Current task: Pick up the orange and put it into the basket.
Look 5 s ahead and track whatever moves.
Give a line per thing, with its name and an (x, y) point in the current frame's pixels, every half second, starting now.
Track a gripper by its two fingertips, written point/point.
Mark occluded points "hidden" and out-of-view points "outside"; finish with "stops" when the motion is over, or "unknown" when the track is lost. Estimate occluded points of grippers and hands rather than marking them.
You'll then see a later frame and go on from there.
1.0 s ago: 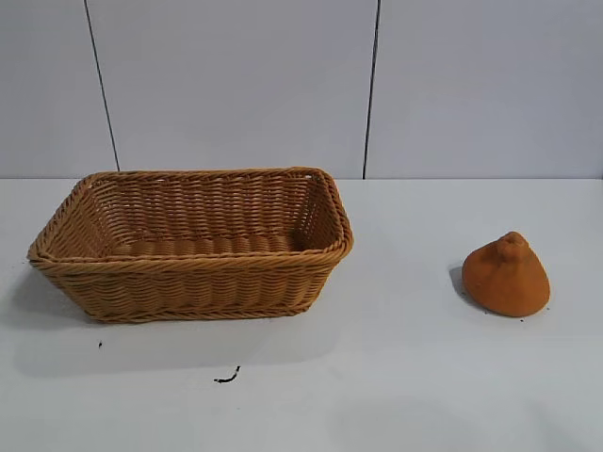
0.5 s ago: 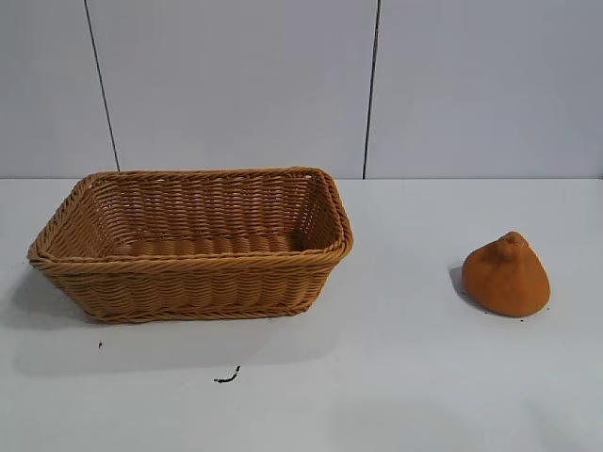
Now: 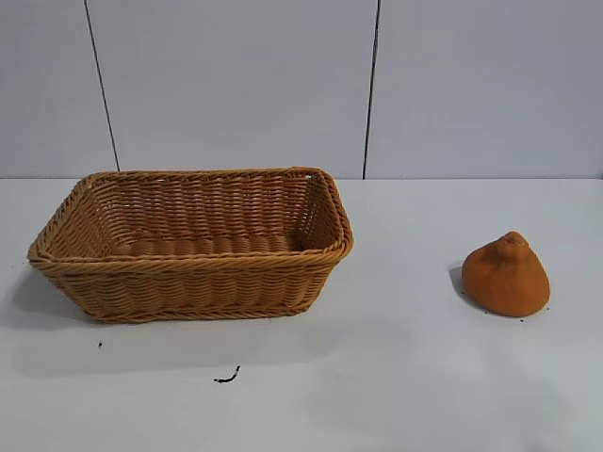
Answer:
orange with knobby top: (506, 276) (506, 276) (506, 276) (506, 276) (513, 227) (507, 99) (421, 85) (309, 131) (252, 213) (224, 251) (224, 251)
black robot gripper: outside outside outside (479, 275)/(571, 285) (513, 232)/(545, 223) (510, 103)/(535, 92) (424, 90)/(447, 77) (301, 129)/(342, 116) (223, 193)/(294, 181) (192, 162)/(281, 152) (329, 129)/(414, 125)

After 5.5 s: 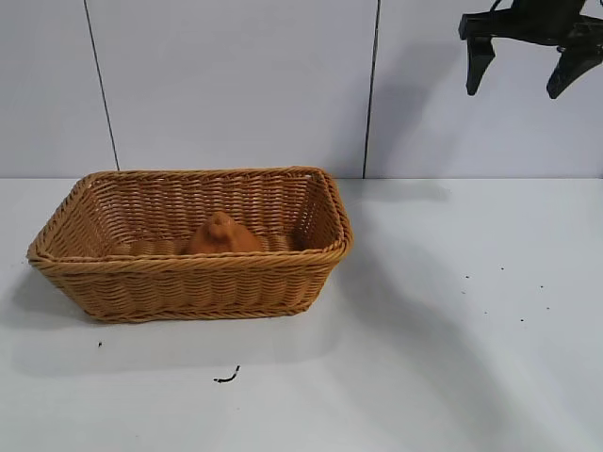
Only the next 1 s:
black robot gripper: (471, 95)/(552, 98) (521, 143)/(575, 146) (601, 195)/(601, 200)

